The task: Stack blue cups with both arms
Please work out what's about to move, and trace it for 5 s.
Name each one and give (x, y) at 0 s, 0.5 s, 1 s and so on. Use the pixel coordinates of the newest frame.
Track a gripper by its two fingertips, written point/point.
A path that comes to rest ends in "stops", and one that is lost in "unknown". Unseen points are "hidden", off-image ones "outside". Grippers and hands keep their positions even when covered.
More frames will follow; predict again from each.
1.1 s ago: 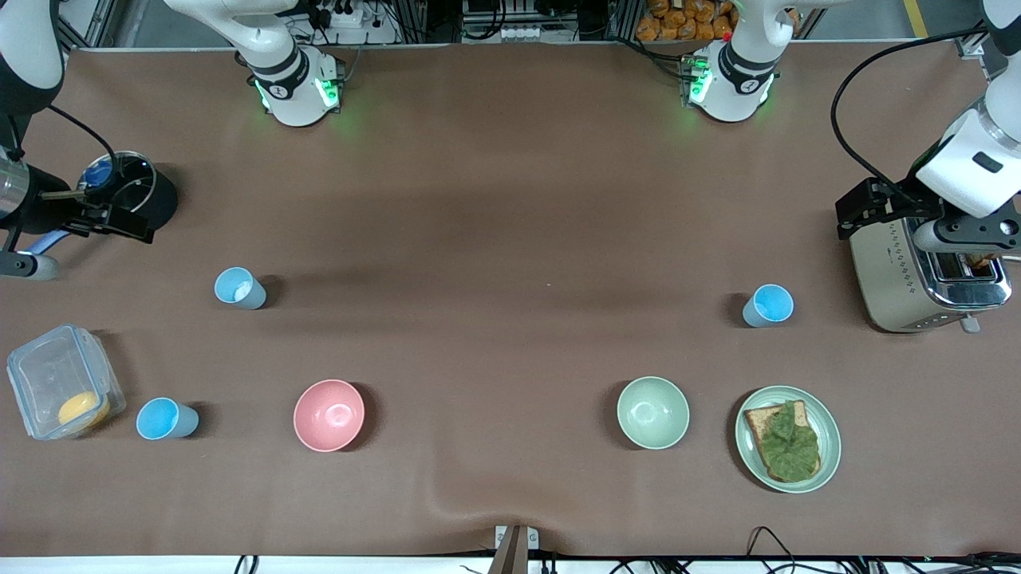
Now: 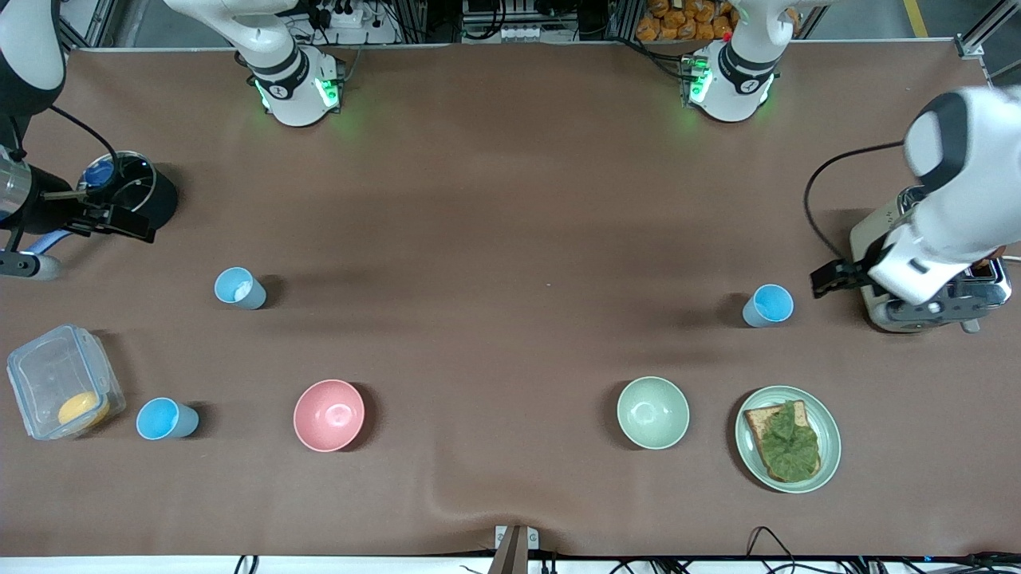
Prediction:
light blue cup: (239, 289) (239, 289) (239, 289) (240, 289) (240, 289) (241, 289) (243, 289) (247, 289) (288, 287) (364, 283) (436, 279)
blue cup: (767, 306) (767, 306) (767, 306) (767, 303) (766, 298) (766, 294) (742, 290) (738, 292) (739, 294) (728, 292) (716, 290)
robot's left gripper: (816, 295)/(871, 292) (776, 304)/(821, 302) (774, 306)/(811, 304) (779, 306)/(783, 306) (777, 329)/(778, 330) (784, 302)/(786, 302) (752, 290)/(754, 290) (761, 295)/(763, 295) (766, 296)/(768, 296) (767, 297)/(769, 297) (734, 290)/(735, 290)
robot's right gripper: (94, 231)/(152, 237) (94, 231)/(152, 236) (93, 230)/(150, 236) (107, 231)/(163, 234) (169, 273)/(218, 275) (215, 288)/(258, 290) (231, 285)/(270, 286) (254, 284)/(260, 284) (277, 282)/(278, 282) (370, 271)/(371, 271) (454, 277)/(455, 277)

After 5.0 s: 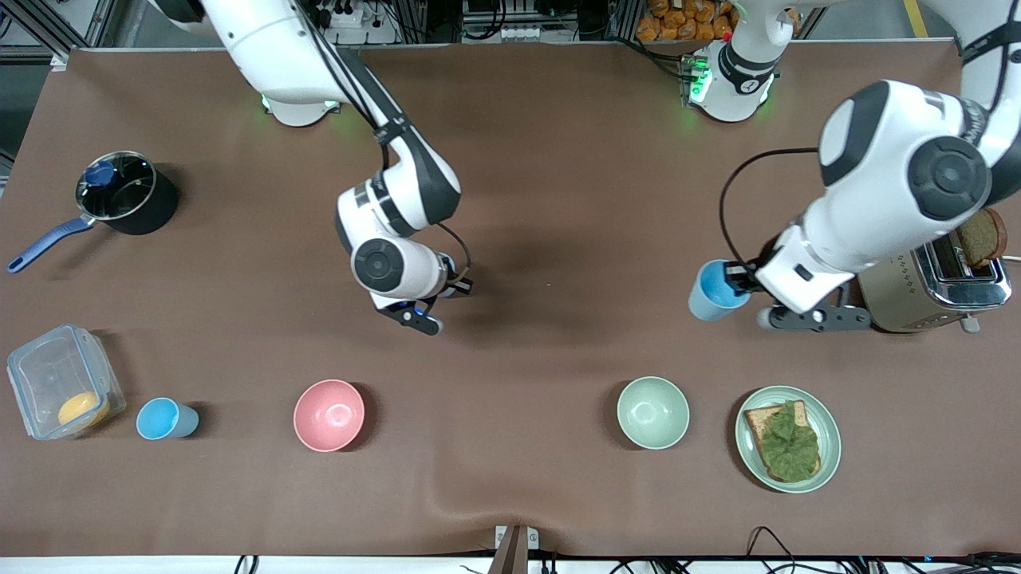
blue cup: (718, 290) (684, 286) (560, 266) (460, 265) (440, 260) (438, 264) stops
robot's left gripper: (737, 291)/(739, 291) (702, 286)/(703, 286) (580, 260)/(581, 260) (472, 251)/(473, 251) (449, 244)/(451, 244) (452, 252)/(454, 252) (441, 269)/(470, 259) (624, 292)/(682, 276) (768, 271)/(832, 266) (799, 253)/(865, 246) (805, 247)/(872, 245)
robot's right gripper: (452, 276)/(453, 276) (453, 282)/(465, 288) (375, 279)/(419, 296) (280, 277)/(330, 289) (149, 268)/(202, 276) (92, 246)/(149, 251) (101, 240)/(156, 244) (102, 236)/(157, 240) stops

